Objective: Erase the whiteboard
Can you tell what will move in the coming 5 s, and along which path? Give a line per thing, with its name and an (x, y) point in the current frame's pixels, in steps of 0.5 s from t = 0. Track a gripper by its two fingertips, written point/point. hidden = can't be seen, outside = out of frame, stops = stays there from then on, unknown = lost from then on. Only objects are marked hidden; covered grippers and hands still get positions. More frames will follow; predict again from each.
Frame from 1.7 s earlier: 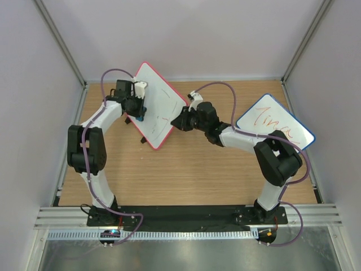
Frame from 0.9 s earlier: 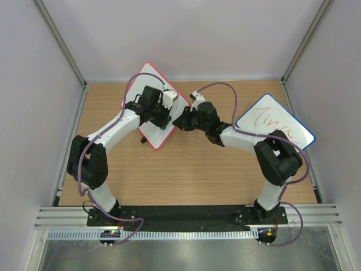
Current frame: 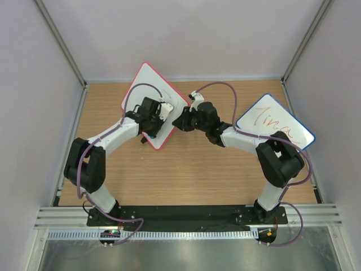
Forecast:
blue eraser: (154, 132) (148, 130) (147, 129) (153, 125) (157, 126) (156, 131) (150, 151) (153, 135) (159, 116) (163, 99) (154, 92)
robot's left gripper: (157, 132)/(157, 133) (157, 134)/(158, 134) (145, 128)/(146, 129) (158, 122)/(159, 123) (158, 126)/(159, 127) (156, 132)/(157, 132) (151, 151)/(152, 152) (158, 148)/(159, 148) (156, 108)/(157, 108) (166, 101)/(166, 101) (151, 91)/(152, 91)

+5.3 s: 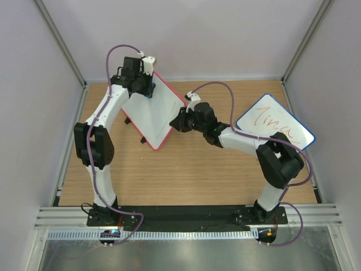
blue eraser: (151, 90) (176, 103) (169, 115) (164, 122) (174, 101) (172, 111) (153, 135) (148, 148) (158, 131) (148, 144) (135, 135)
robot's left gripper: (151, 90)/(152, 91) (176, 104)/(177, 104) (171, 115)/(172, 115) (161, 129)/(162, 129) (176, 101)/(177, 102) (173, 111)/(174, 111) (156, 135)/(157, 135) (148, 148)/(149, 149) (160, 129)/(161, 130) (149, 146)/(150, 146) (135, 131)/(136, 131)

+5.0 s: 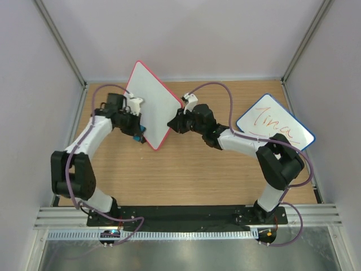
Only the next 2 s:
blue eraser: (139, 134) (95, 151) (89, 158) (86, 158) hidden
robot's left gripper: (139, 133)/(140, 134) (95, 151)/(96, 150) (89, 159)/(93, 159) (82, 153)/(101, 153) (116, 150)/(132, 159)
robot's right gripper: (169, 124)/(170, 123) (169, 123)/(170, 123) (170, 133)/(176, 131) (169, 139)/(184, 135) (194, 134)/(212, 131)

